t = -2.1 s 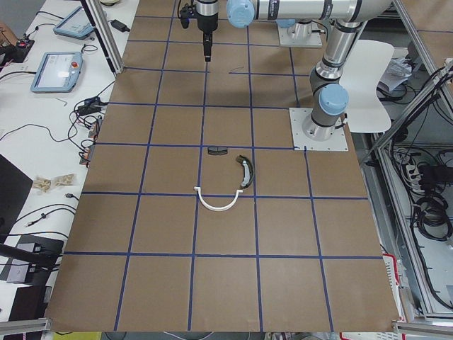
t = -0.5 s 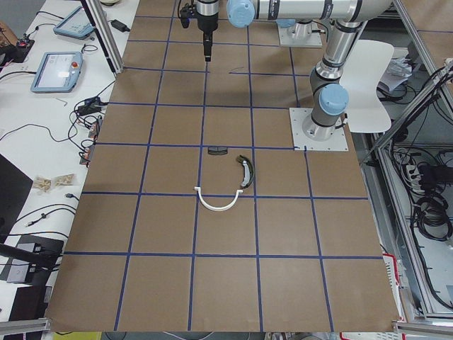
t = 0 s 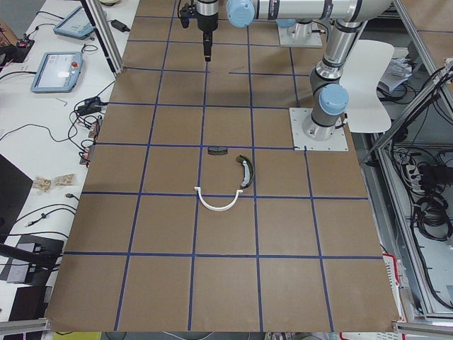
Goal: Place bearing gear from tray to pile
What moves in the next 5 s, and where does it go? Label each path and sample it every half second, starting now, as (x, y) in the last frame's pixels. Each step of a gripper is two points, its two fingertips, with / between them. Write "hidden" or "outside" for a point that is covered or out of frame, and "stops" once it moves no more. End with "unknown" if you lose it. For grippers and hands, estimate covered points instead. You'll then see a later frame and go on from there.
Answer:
small black bearing gear: hidden hidden hidden hidden hidden hidden (219, 62) (223, 74) stops
robot's right gripper: outside outside outside outside (208, 13)/(208, 11) (213, 42)/(214, 40) (221, 67)/(222, 65) (223, 77)/(224, 75) (212, 66)/(217, 58) (207, 27)/(211, 20) (215, 0)/outside

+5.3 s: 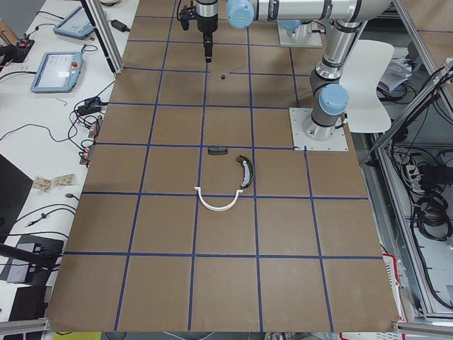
small black bearing gear: (223, 76) (223, 76) (223, 76) hidden hidden hidden hidden hidden (223, 79) (218, 105) (214, 131)
robot's left gripper: (209, 63)/(208, 49) (210, 65)/(210, 51) (218, 73)/(216, 60) (221, 79)/(220, 68) (225, 82)/(224, 71) (225, 82)/(224, 71) (225, 83)/(224, 72) (225, 81)/(225, 77) (222, 79)/(222, 76) (213, 93)/(212, 90) (214, 133)/(214, 130)
robot's right gripper: outside outside outside outside outside outside outside outside outside outside (212, 6)/(213, 4)

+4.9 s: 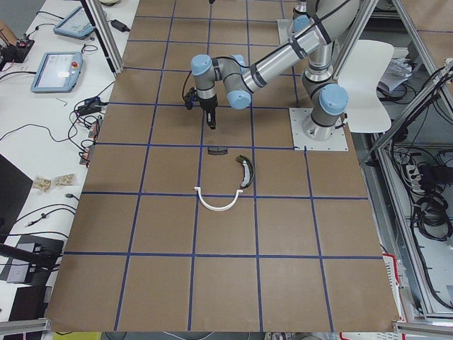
small black bearing gear: (213, 127) (216, 145) (216, 154) (217, 163) stops
small black bearing gear: (211, 2) (211, 23) (213, 45) (214, 68) (217, 71) (219, 75) hidden hidden hidden hidden hidden
robot's left gripper: (213, 127)/(213, 124) (217, 159)/(217, 155) (218, 166)/(219, 161) (216, 167)/(218, 152) (211, 148)/(212, 132) (210, 127)/(209, 113) (210, 106)/(209, 94) (217, 83)/(216, 72) (220, 80)/(220, 68) (221, 83)/(221, 71) (222, 83)/(222, 74)
robot's right gripper: (212, 2)/(214, 0) (210, 32)/(212, 30) (211, 60)/(213, 57) (215, 70)/(217, 68) (219, 75)/(221, 73) (214, 72)/(220, 65) (208, 39)/(214, 31) (211, 15)/(212, 6) outside outside outside

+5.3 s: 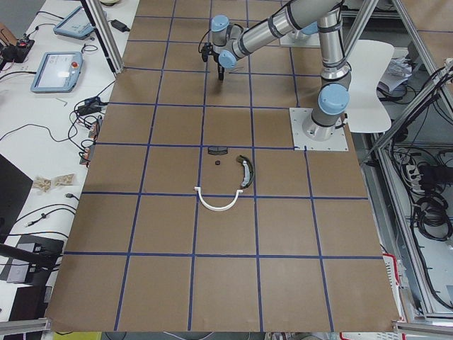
small black bearing gear: hidden hidden (212, 89) (214, 117) (217, 153) (219, 162) (220, 169) stops
robot's left gripper: (222, 81)/(222, 77) (218, 77)/(218, 74) (213, 90)/(213, 86) (215, 120)/(215, 116) (218, 155)/(218, 150) (218, 169)/(219, 164) (219, 174)/(222, 161) (216, 153)/(219, 136) (215, 97)/(214, 82) (217, 62)/(217, 49) (218, 57)/(218, 43)

